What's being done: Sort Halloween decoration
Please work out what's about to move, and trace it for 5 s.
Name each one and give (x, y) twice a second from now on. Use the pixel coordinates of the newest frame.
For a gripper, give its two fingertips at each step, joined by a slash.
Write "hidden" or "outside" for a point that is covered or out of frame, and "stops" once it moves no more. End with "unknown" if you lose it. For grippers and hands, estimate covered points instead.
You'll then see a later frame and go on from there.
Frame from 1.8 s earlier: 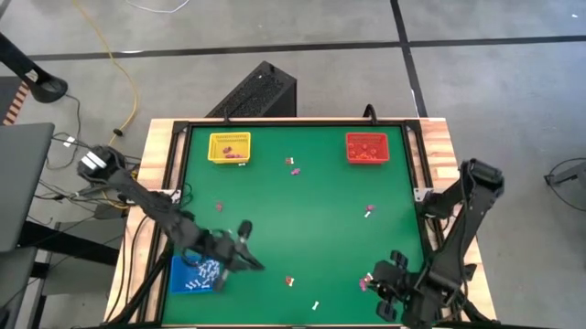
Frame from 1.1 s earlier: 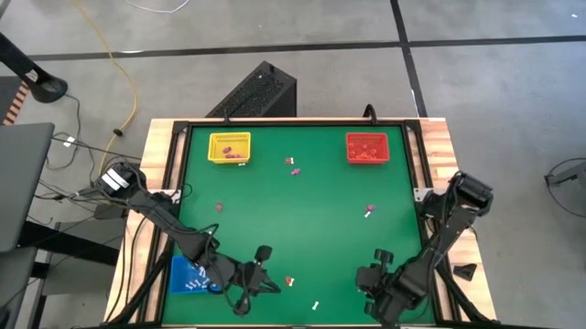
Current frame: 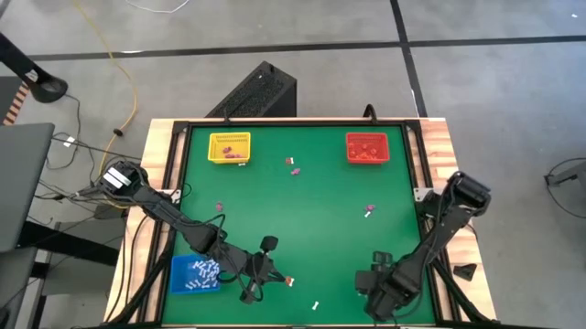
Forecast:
robot's right gripper: (373, 293)/(373, 279) (377, 298)/(383, 285) (377, 295)/(383, 283) (379, 297)/(383, 287) stops

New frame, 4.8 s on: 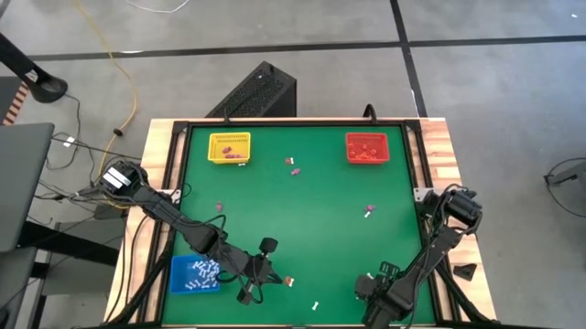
robot's left gripper: (282, 282)/(282, 282) (282, 282)/(282, 282) (282, 282)/(282, 282) (283, 283)/(283, 283) (280, 281)/(280, 281) (279, 281)/(279, 281) (275, 280)/(275, 280) (272, 281)/(272, 281) (291, 304)/(291, 304) (326, 312)/(323, 319) (322, 306)/(318, 313)
robot's right gripper: (376, 297)/(379, 287) (376, 296)/(379, 288) (376, 293)/(378, 285) (354, 248)/(355, 240) (352, 164)/(356, 159) (362, 139)/(370, 134) (362, 151)/(371, 143) (331, 217)/(335, 207) (353, 258)/(350, 243) (356, 253)/(355, 237) (351, 244)/(351, 228)

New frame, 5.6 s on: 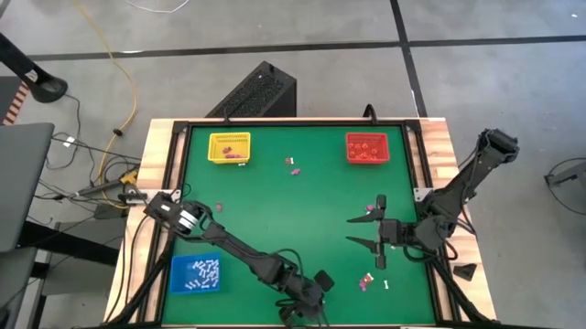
robot's left gripper: (323, 310)/(317, 315) (321, 307)/(315, 313) (313, 301)/(308, 306) (313, 298)/(308, 304) (309, 296)/(303, 302) (308, 297)/(304, 302) (306, 300)/(306, 301) (301, 294)/(301, 294) (234, 295)/(234, 295) (197, 283)/(197, 283) (201, 268)/(201, 269)

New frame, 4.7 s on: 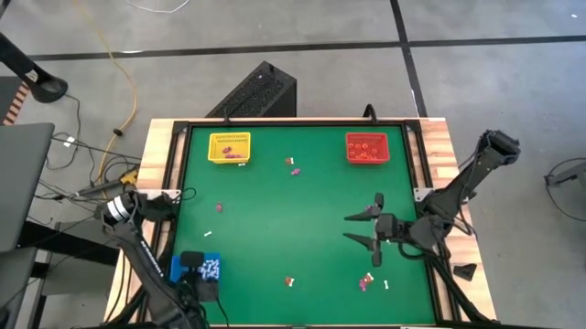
small purple bat: (370, 207) hidden hidden hidden hidden hidden hidden hidden hidden hidden (323, 212)
robot's left gripper: (195, 274)/(195, 274) (213, 267)/(213, 271) (296, 281)/(295, 287) (282, 250)/(281, 256) (266, 258)/(264, 264) (264, 263)/(261, 269) stops
robot's right gripper: (344, 234)/(345, 219) (343, 232)/(344, 216) (343, 231)/(344, 216) (341, 212)/(346, 200) (348, 203)/(356, 197) (355, 205)/(365, 201) (365, 209)/(376, 205) (364, 209)/(374, 204) (367, 204)/(367, 204) (361, 207)/(362, 207) (337, 213)/(338, 213)

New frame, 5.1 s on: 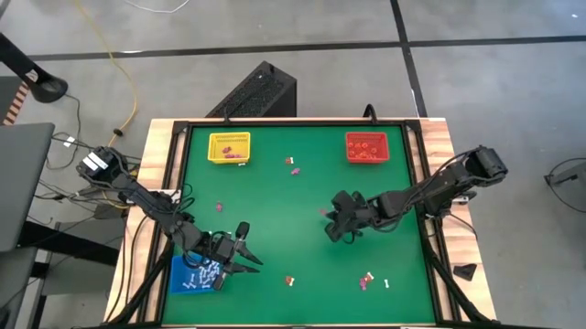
small purple bat: (323, 212) hidden hidden hidden hidden hidden (239, 146) stops
robot's left gripper: (262, 266)/(260, 272) (264, 258)/(262, 264) (255, 253)/(254, 259) (253, 257)/(251, 263) (252, 260)/(250, 266) (254, 253)/(252, 258) (263, 220)/(264, 223) (300, 287)/(299, 289) (302, 276)/(300, 281) (298, 276)/(294, 288) (294, 276)/(290, 287)
robot's right gripper: (329, 215)/(329, 215) (299, 215)/(299, 215) (249, 166)/(249, 166) (235, 150)/(237, 148) (259, 152)/(263, 147) (327, 200)/(329, 192) (341, 222)/(343, 214) (357, 235)/(359, 226) stops

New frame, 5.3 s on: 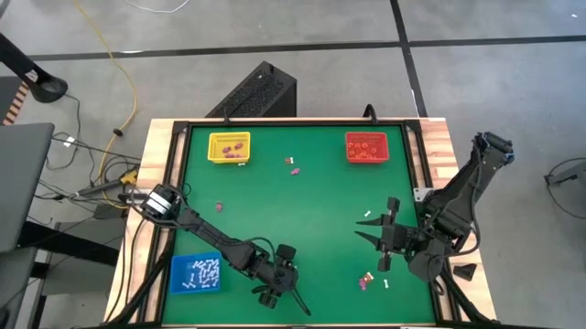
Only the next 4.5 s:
small white bone: hidden hidden hidden (316, 258) (346, 250) (363, 236) (373, 221) (381, 211) (385, 203) (386, 201)
robot's left gripper: (292, 275)/(288, 286) (287, 275)/(285, 281) (295, 265)/(293, 270) (296, 255)/(295, 259) (304, 246)/(303, 250) (304, 237)/(302, 249) (300, 239)/(298, 252) (293, 240)/(291, 252) (290, 243)/(290, 247) (329, 218)/(329, 223)

